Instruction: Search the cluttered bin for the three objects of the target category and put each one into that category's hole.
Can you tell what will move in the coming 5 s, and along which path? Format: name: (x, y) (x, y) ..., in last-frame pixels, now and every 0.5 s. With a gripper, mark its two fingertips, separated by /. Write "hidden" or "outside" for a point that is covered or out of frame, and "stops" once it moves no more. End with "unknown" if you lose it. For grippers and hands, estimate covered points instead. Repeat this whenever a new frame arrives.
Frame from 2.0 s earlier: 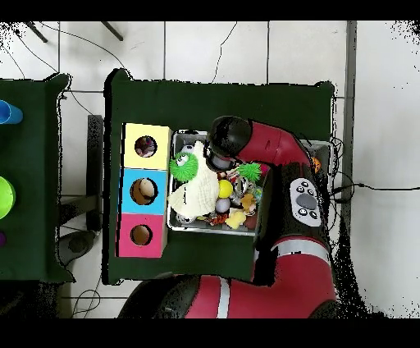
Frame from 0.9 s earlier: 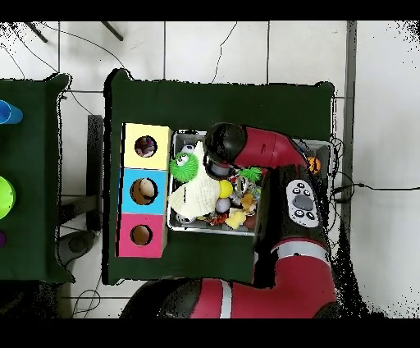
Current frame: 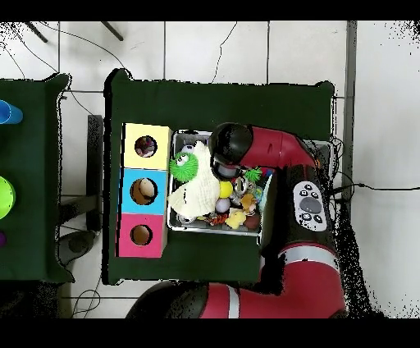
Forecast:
gripper: (224, 169)/(236, 172) (223, 178)/(235, 180) (223, 182)/(234, 184) (224, 181)/(236, 183) (225, 179)/(235, 181) (233, 179)/(233, 179) (233, 180)/(233, 180) (228, 174)/(228, 174) (216, 160)/(216, 160) (195, 136)/(195, 136) (163, 115)/(163, 115)

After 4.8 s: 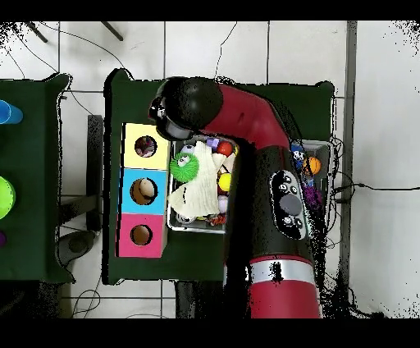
gripper: (176, 119)/(176, 119) (149, 117)/(149, 117) (145, 128)/(145, 128) (154, 140)/(154, 140) (159, 145)/(159, 145) (153, 146)/(153, 146) (145, 150)/(145, 150) (148, 149)/(148, 149) (151, 152)/(151, 152) (147, 147)/(154, 151) (146, 147)/(155, 151)

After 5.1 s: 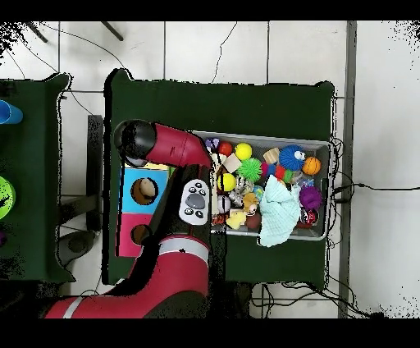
gripper: (146, 147)/(155, 151) (150, 149)/(150, 149) (152, 145)/(152, 145) (156, 130)/(156, 130) (149, 118)/(161, 125) (151, 120)/(158, 124) (151, 129)/(151, 129) (137, 145)/(137, 145) (137, 151)/(137, 151) (142, 152)/(142, 152) (147, 155)/(147, 155)

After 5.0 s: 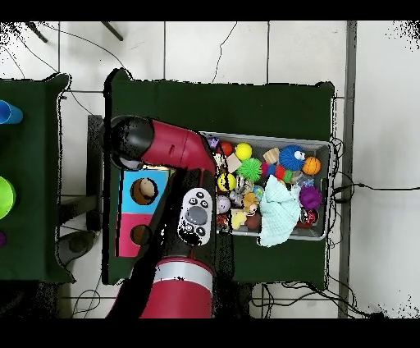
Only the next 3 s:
blue plastic cup: (8, 112) (8, 112) (8, 112) (8, 112) (8, 112) (8, 115) (8, 122)
gripper: (146, 153)/(146, 153) (149, 154)/(149, 154) (153, 154)/(153, 154) (153, 153)/(153, 153) (150, 150)/(150, 150) (142, 151)/(142, 151) (162, 138)/(162, 138)

